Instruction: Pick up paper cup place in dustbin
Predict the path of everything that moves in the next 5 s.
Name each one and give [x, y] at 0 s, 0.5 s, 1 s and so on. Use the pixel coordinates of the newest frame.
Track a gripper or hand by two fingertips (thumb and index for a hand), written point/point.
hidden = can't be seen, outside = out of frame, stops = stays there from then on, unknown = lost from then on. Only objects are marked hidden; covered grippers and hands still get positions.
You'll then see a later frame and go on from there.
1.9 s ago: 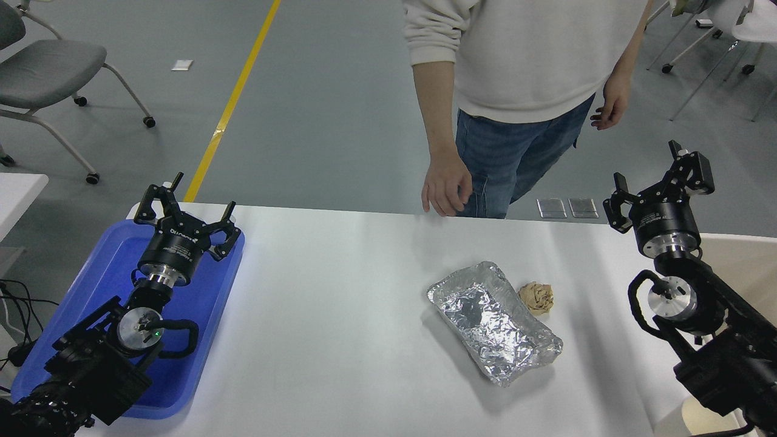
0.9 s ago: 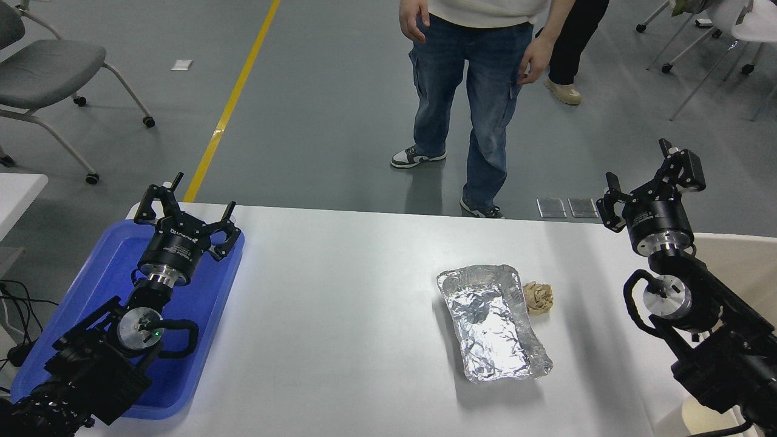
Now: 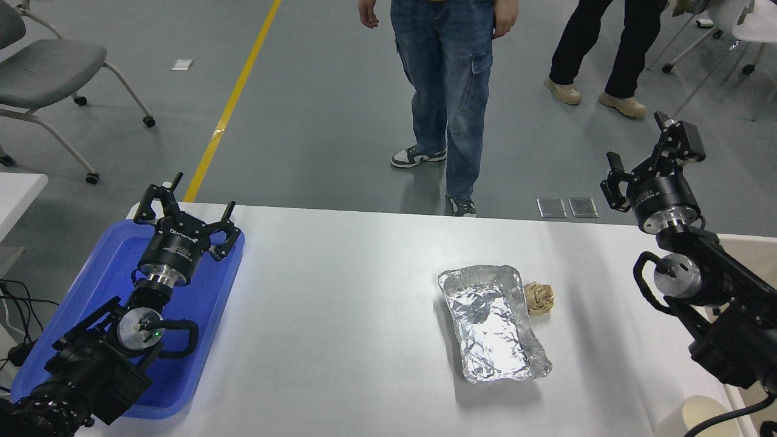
left hand: [376, 21]/[371, 28] outside [363, 10]/[359, 17] outside outside outside outside outside outside outside outside
right hand: [495, 28]/[493, 38] [491, 10]/[492, 20] [436, 37]/[438, 48] [340, 52]/[345, 62] [335, 79]/[325, 90] outside outside outside [40, 22]/[46, 34] outside outside
robot's right gripper: [650, 111]/[608, 149] [646, 92]/[630, 138] [647, 141]/[674, 174] [720, 186]/[775, 208] outside [772, 332]/outside [749, 388]/outside [732, 417]/outside [732, 434]/outside [732, 433]/[738, 433] [725, 426]/[725, 426]

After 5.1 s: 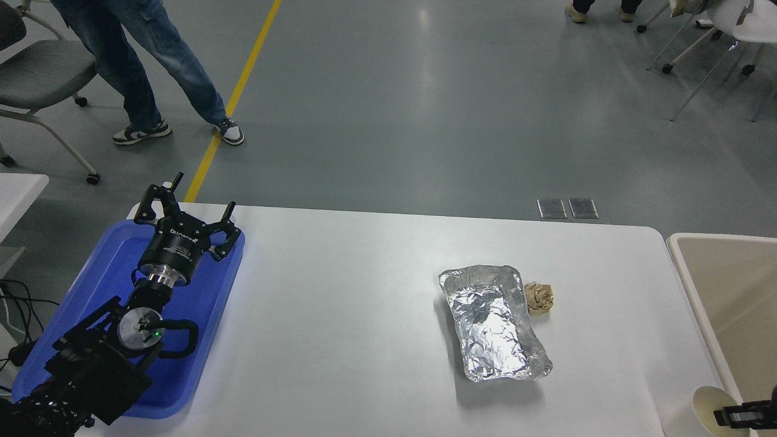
white paper cup: [702, 416] [715, 376] [720, 284] [732, 212] hidden hidden hidden hidden hidden hidden hidden
robot's right gripper: [726, 424]/[726, 424] [736, 363]/[736, 363] [739, 270]/[739, 270] [754, 212]/[754, 212] outside outside outside outside outside outside [728, 107]/outside

